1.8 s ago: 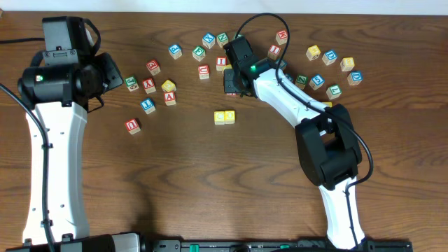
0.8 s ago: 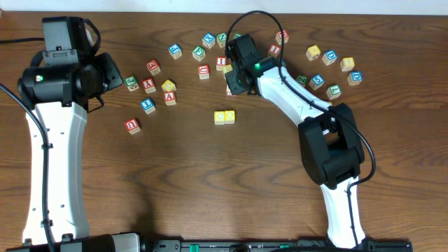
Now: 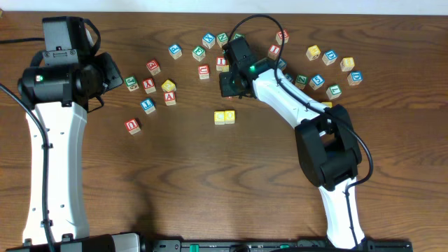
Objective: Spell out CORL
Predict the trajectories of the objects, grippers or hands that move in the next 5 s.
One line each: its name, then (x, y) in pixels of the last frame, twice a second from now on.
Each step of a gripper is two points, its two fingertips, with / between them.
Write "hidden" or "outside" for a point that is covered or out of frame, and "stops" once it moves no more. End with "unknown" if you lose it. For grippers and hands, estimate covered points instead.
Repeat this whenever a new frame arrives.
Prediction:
robot's right gripper: (230, 86)/(230, 86) (227, 86)/(227, 86) (225, 91)/(225, 91) (222, 93)/(222, 93) (224, 91)/(224, 91) (224, 92)/(224, 92) (226, 103)/(226, 103) (224, 97)/(224, 97) (217, 82)/(221, 81) (224, 79)/(237, 82) (221, 81)/(233, 84)

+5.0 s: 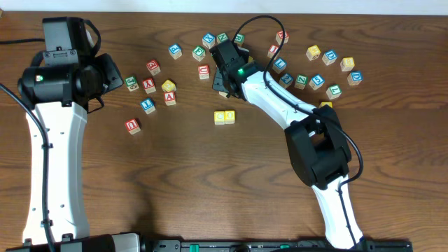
green R block: (225, 91) hidden hidden hidden hidden hidden (245, 107) (244, 116) stops
robot's right gripper: (221, 81)/(233, 84) (224, 89)/(233, 91) (230, 87)/(240, 88) (241, 92)/(249, 92) (238, 89)/(248, 89) (241, 92)/(246, 92) (245, 112)/(251, 112) (241, 116)/(248, 116) stops

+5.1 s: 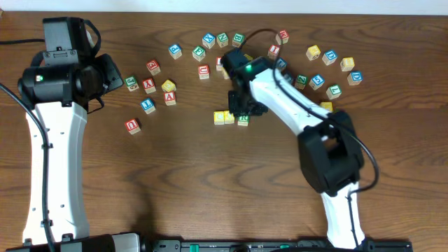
robot's left gripper: (97, 79)/(112, 73) (114, 85)/(122, 82) (155, 89)/(159, 88) (179, 106)/(181, 106) (194, 116)/(195, 116) (208, 118)/(209, 118) (210, 118)/(211, 118) (214, 120)/(215, 120) stops
robot's right gripper: (239, 115)/(250, 114) (265, 87)/(272, 88) (265, 102)/(268, 102) (260, 114)/(263, 115) (257, 119)/(259, 119) (256, 119)/(258, 119) (256, 119)/(258, 120) (255, 122)/(257, 123) (252, 119)/(255, 119) (248, 116)/(250, 116) (251, 113)/(252, 113)

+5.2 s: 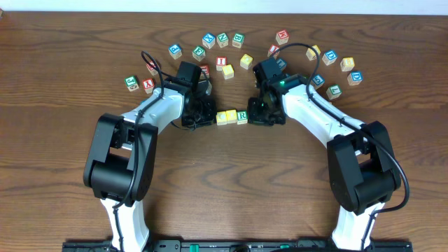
robot's right gripper: (255, 121)/(256, 121) (249, 128)/(250, 128) (246, 126)/(246, 126) (244, 122)/(244, 122) (245, 124)/(245, 124) (274, 50)/(277, 50) (276, 49)/(284, 51) (280, 56)/(288, 60) (278, 59)/(286, 63) (278, 59)/(286, 63) (274, 57)/(286, 61)

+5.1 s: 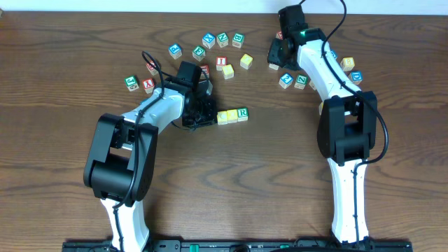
robot's right gripper: (274, 57)/(286, 61) (272, 52)/(285, 57) (272, 57)/(284, 61) (276, 61)/(283, 64) (275, 61)/(283, 64) (264, 54)/(293, 60) (265, 53)/(291, 60) (268, 63)/(288, 68) (272, 65)/(284, 68) (274, 65)/(283, 67) (275, 57)/(284, 59)

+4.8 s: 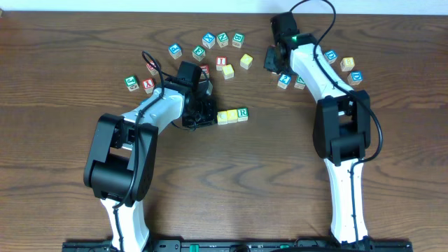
blue L block: (277, 67) (278, 67) (278, 67) hidden hidden hidden (270, 85) (268, 98) (264, 105) (261, 111) (260, 114)
robot's right gripper: (274, 64)/(283, 67) (276, 51)/(288, 54) (274, 65)/(286, 67) (275, 66)/(283, 67) (277, 66)/(282, 67) (274, 59)/(280, 60) (264, 80)/(271, 80) (262, 100)/(268, 100) (259, 107)/(265, 106) (258, 114)/(264, 113) (252, 119)/(265, 117)

